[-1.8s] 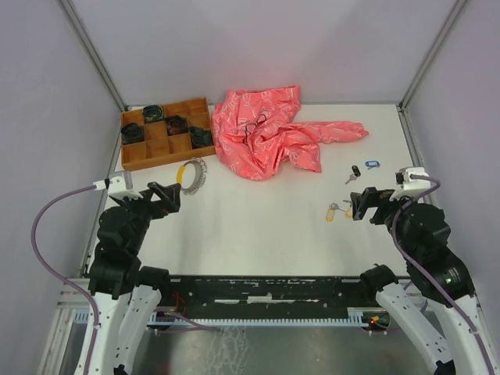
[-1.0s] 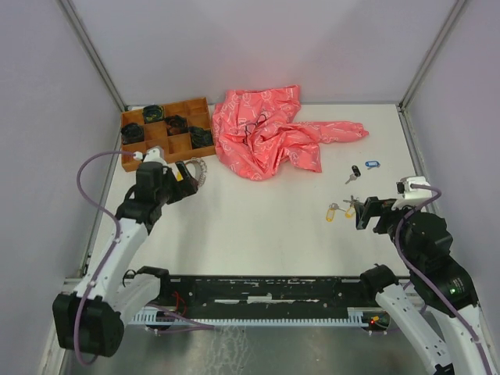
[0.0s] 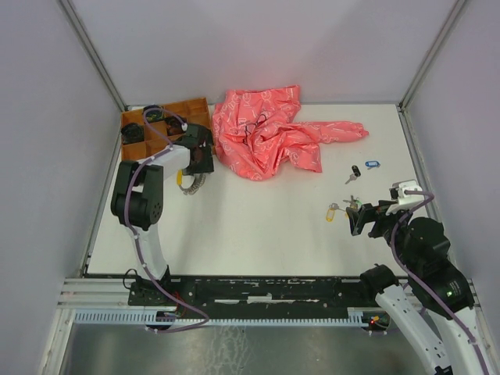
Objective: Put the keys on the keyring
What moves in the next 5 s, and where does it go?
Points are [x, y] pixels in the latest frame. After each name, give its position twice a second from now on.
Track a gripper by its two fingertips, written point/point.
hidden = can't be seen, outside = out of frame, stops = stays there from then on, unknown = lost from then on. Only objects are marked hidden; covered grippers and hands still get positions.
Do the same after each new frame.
large metal keyring with yellow handle: [191, 176] [201, 185] [236, 213] [247, 230] [250, 232] [251, 232] [252, 231] [252, 230] [253, 230] [256, 233] [257, 234]
robot's left gripper: [194, 174]/[208, 172] [203, 179]/[210, 178] [245, 209]/[251, 211] [249, 232]/[260, 240] [252, 213]/[266, 220] [253, 209]/[260, 212] [258, 216]/[263, 219] [260, 214]/[265, 217] [266, 211]/[270, 213] [276, 221]/[279, 224] [271, 219]/[276, 222]
robot's right gripper: [348, 207]/[378, 200] [348, 206]/[378, 200] [348, 207]/[377, 200] [343, 208]/[372, 200] [341, 210]/[369, 201] [339, 211]/[367, 201] [338, 211]/[365, 200] [334, 212]/[361, 201] [325, 215]/[349, 202] [309, 219]/[329, 209] [301, 220]/[319, 211]

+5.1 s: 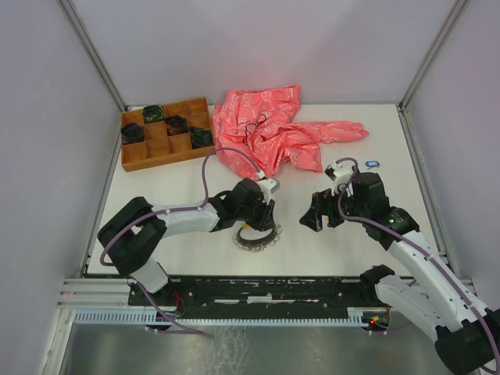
large metal keyring with yellow handle: [257, 234] [257, 234] [259, 233] [258, 232] [260, 219] [263, 213] [264, 217] [265, 220] [266, 220] [266, 220] [263, 215]
robot's left gripper: [270, 223]/[274, 226] [272, 224]/[275, 227] [278, 225]/[279, 226] [275, 222]/[275, 222] [269, 207]/[269, 207] [262, 207]/[262, 207] [262, 208]/[262, 208] [262, 210]/[262, 210] [264, 211]/[264, 211] [263, 212]/[263, 212] [259, 205]/[262, 210]
robot's right gripper: [301, 220]/[318, 211] [300, 220]/[317, 211] [300, 221]/[316, 213] [298, 218]/[316, 208] [297, 206]/[314, 195] [286, 209]/[297, 195] [277, 212]/[284, 195] [272, 211]/[276, 195] [266, 215]/[267, 205] [265, 212]/[265, 210] [264, 207]/[264, 207]

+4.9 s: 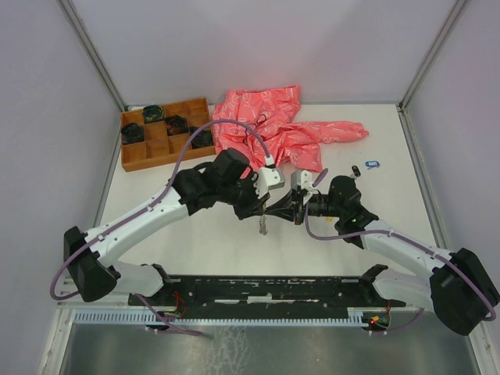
large metal keyring with yellow handle: [263, 216] [263, 210] [263, 206] [265, 207] [265, 208] [264, 209] [263, 210] [264, 212] stops
robot's left gripper: [262, 210]/[263, 213] [254, 192]/[258, 199] [257, 193]/[260, 200] [260, 192]/[262, 200] [262, 196]/[263, 201] [264, 200]/[264, 201] [263, 202]/[263, 202] [263, 203]/[263, 203] [263, 205]/[263, 205] stops
robot's right gripper: [265, 211]/[265, 211] [265, 200]/[265, 200] [266, 195]/[266, 195] [265, 196]/[265, 196] [264, 198]/[264, 198] [264, 198]/[264, 198] [264, 201]/[264, 200] [265, 204]/[266, 203] stops

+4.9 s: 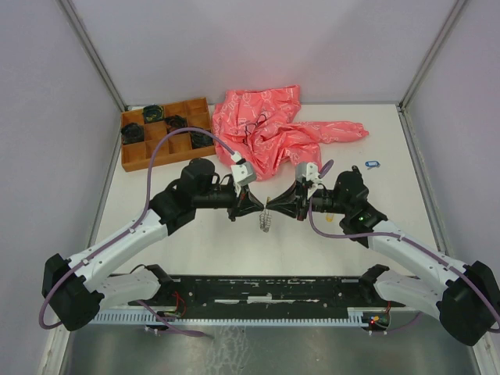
large metal keyring with yellow handle: [266, 215] [266, 215] [265, 214] [265, 214] [265, 215] [264, 216] [264, 216] [264, 214] [259, 208] [250, 200] [242, 193]
robot's left gripper: [263, 207]/[263, 207] [261, 204]/[262, 207] [257, 196]/[259, 203] [261, 199]/[263, 208] [263, 205]/[263, 207] [263, 208]/[263, 208] [264, 208]/[264, 208] [264, 206]/[264, 206] [259, 203]/[259, 203] [252, 196]/[252, 196] [240, 183]/[240, 183]
robot's right gripper: [266, 206]/[266, 205] [266, 205]/[266, 205] [266, 204]/[266, 204] [266, 203]/[266, 203] [265, 204]/[265, 204] [265, 206]/[265, 206] [265, 206]/[265, 206] [271, 205]/[273, 197] [291, 200]/[298, 192] [311, 202]/[324, 199] [326, 204]/[336, 204]

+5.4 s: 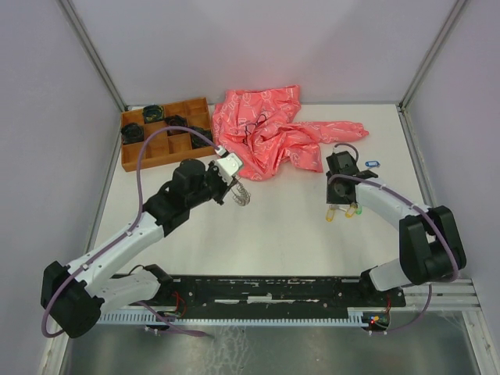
key with yellow tag: [333, 212] [333, 212] [333, 212] [320, 209] [298, 213] [284, 219] [285, 221] stops
robot's right gripper: [332, 201]/[339, 201] [329, 204]/[334, 204] [330, 206]/[334, 206] [327, 204]/[327, 204] [285, 212]/[285, 212] [285, 224]/[285, 224] [282, 220]/[286, 218] [284, 224]/[289, 222] stops

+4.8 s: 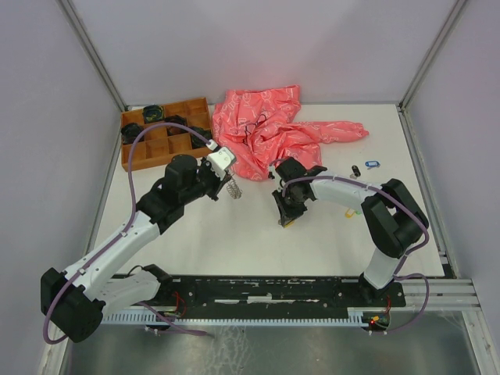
large metal keyring with yellow handle: [233, 185] [233, 185] [234, 187] [234, 187] [237, 189] [245, 194] [254, 198] [259, 202] stops
key with yellow tag: [287, 223] [287, 223] [287, 223] [287, 223] [283, 210] [282, 202] [276, 201] [271, 200] [267, 199] [264, 198] [263, 198]
robot's left gripper: [231, 177]/[231, 177] [231, 177]/[231, 177] [231, 178]/[231, 178] [231, 178]/[231, 178] [235, 180]/[235, 180] [245, 184]/[245, 184] [255, 187]/[255, 187] [257, 195]/[257, 195] stops
robot's right gripper: [283, 223]/[286, 223] [283, 224]/[285, 223] [285, 225]/[286, 224] [286, 224]/[286, 224] [282, 204]/[282, 204] [284, 192]/[284, 192] [276, 194]/[276, 194] [271, 197]/[271, 197] [267, 195]/[267, 195] stops

